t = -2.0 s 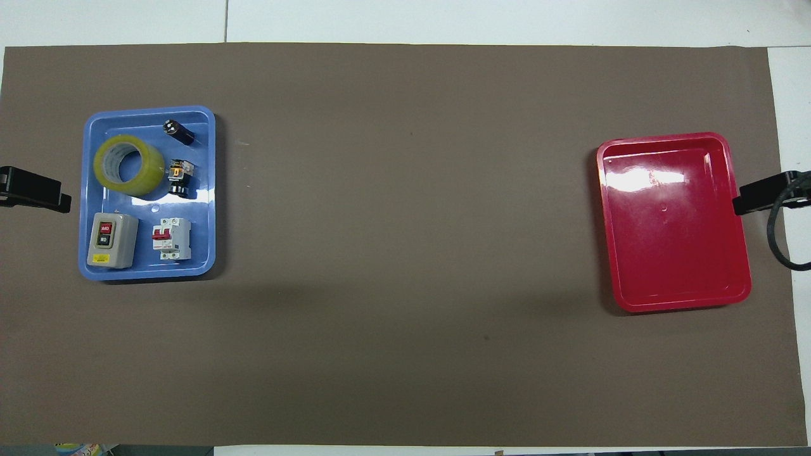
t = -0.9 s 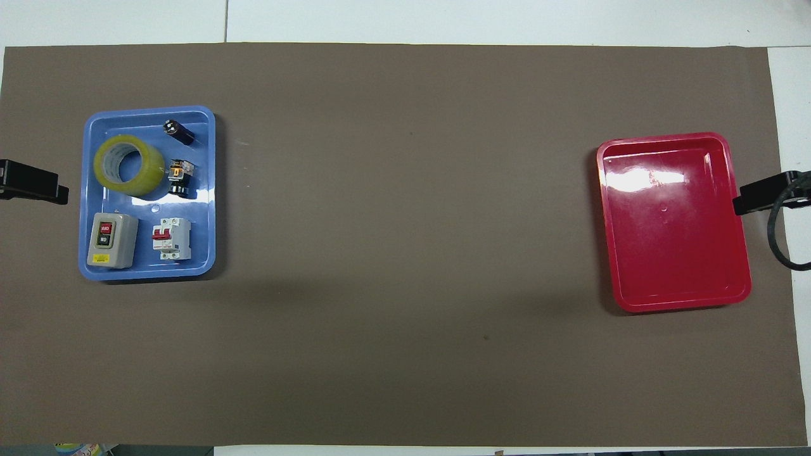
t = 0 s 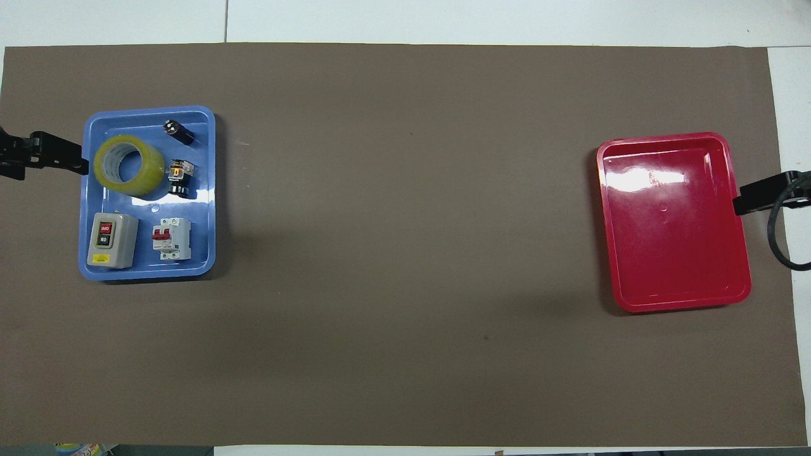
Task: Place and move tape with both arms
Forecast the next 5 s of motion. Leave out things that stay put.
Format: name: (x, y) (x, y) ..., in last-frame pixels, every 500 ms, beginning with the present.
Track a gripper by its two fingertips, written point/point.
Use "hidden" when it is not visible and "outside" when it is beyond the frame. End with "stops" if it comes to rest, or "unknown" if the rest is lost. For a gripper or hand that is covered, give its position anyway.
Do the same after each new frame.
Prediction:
yellow tape roll: (129, 165) (129, 165) (129, 165) (129, 165) (131, 167) (126, 168) (145, 166) (254, 179) (356, 200) (403, 219) (415, 233)
robot's left gripper: (84, 165)/(25, 171) (95, 145)/(44, 153) (106, 148)/(58, 157) (123, 165)/(80, 178) (125, 172)/(96, 181) (114, 174)/(104, 177) (119, 173)/(108, 175) (263, 184)/(252, 187) (362, 207)/(352, 210) (384, 219)/(374, 221) (403, 235)/(388, 237)

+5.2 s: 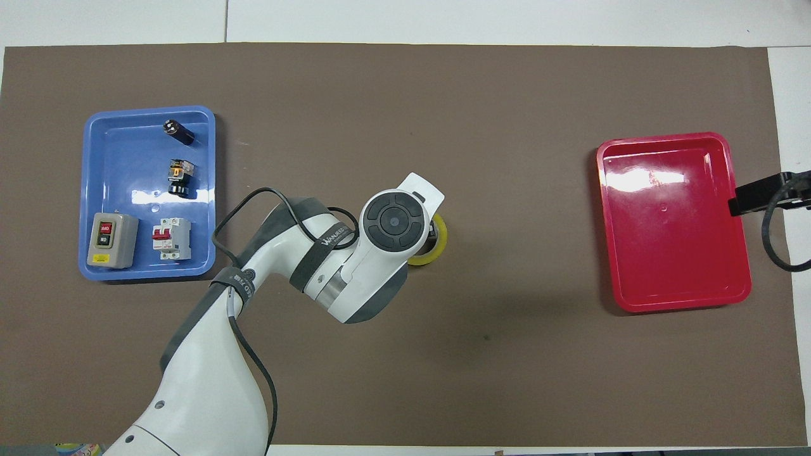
yellow tape roll: (417, 236) (417, 236) (417, 236) (417, 236) (417, 236) (417, 236) (419, 235) (458, 217) (561, 209) (675, 217) (668, 232)
robot's left gripper: (407, 230)/(382, 234) (342, 200)/(290, 210) (224, 187)/(167, 198) (121, 190)/(57, 197) (84, 197)/(15, 203) (88, 203)/(19, 207) stops
robot's right gripper: (809, 200)/(736, 206) (746, 189)/(678, 201) (519, 182)/(465, 189) (460, 202)/(417, 207) (454, 223)/(410, 229) (455, 229)/(412, 235) (456, 230)/(436, 232) (464, 225)/(453, 226) (642, 186)/(631, 189) (704, 205)/(695, 209) (695, 219)/(686, 223)

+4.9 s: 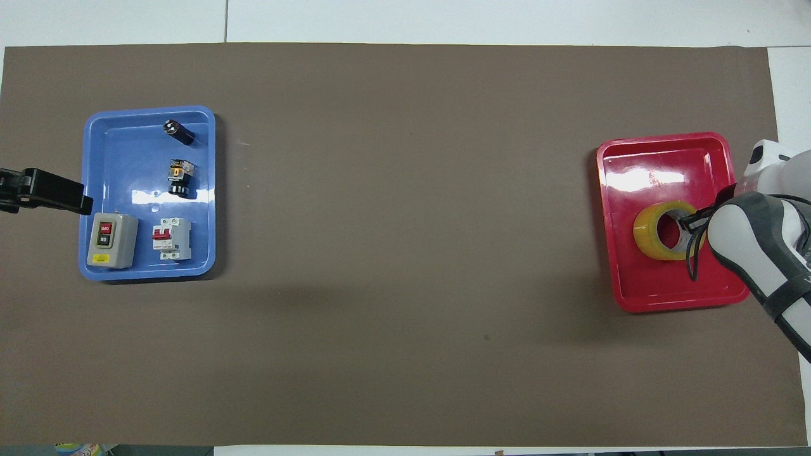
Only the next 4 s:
robot's right gripper: (695, 218)/(686, 222) (720, 202)/(686, 219) (770, 168)/(714, 184) outside/(765, 216) (794, 218)/(724, 228) outside/(744, 226) outside/(747, 218) stops

